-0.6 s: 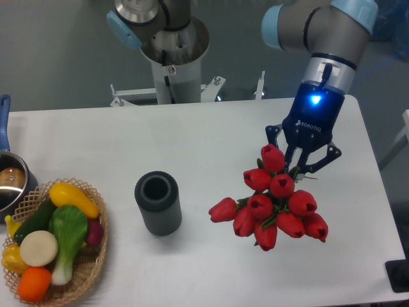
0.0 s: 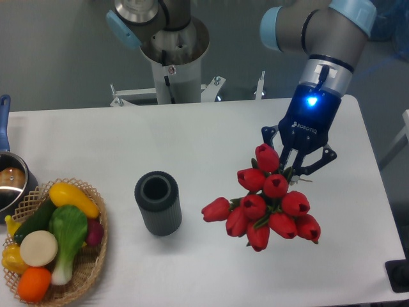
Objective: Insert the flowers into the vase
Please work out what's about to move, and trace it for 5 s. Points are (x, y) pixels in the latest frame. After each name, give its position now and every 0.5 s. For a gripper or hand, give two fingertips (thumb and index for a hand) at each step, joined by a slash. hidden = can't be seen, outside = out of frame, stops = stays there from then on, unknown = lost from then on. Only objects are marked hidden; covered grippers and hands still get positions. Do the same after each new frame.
red tulip bouquet: (267, 199) (225, 178) (182, 157) (159, 140) (141, 124) (135, 125) (135, 133) (137, 146) (139, 157) (141, 167) (141, 171)
gripper: (280, 190)/(279, 190) (238, 193)/(237, 192) (193, 178)/(191, 176) (163, 153)/(162, 152) (148, 152)/(147, 151) (146, 154)/(145, 153) (146, 159)/(145, 158) (148, 166)/(147, 165) (150, 175)/(149, 174) (152, 181)/(151, 180) (151, 184)/(150, 182)

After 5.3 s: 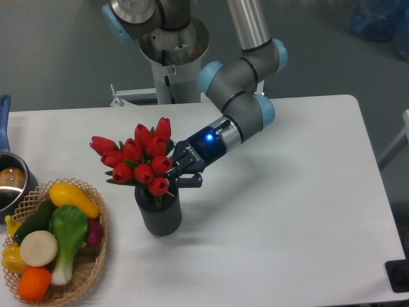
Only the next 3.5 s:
red tulip bouquet: (140, 173) (140, 175) (137, 180) (146, 180) (151, 177) (152, 173) stops
human hand: outside outside outside outside outside outside (147, 279)/(173, 255) (137, 255)/(180, 232)
gripper: (151, 185)/(150, 184) (151, 187)/(149, 185) (154, 192)/(148, 184) (166, 197)/(148, 175) (183, 197)/(157, 168) (199, 198)/(173, 172) (212, 195)/(185, 171) (280, 183)/(248, 164)

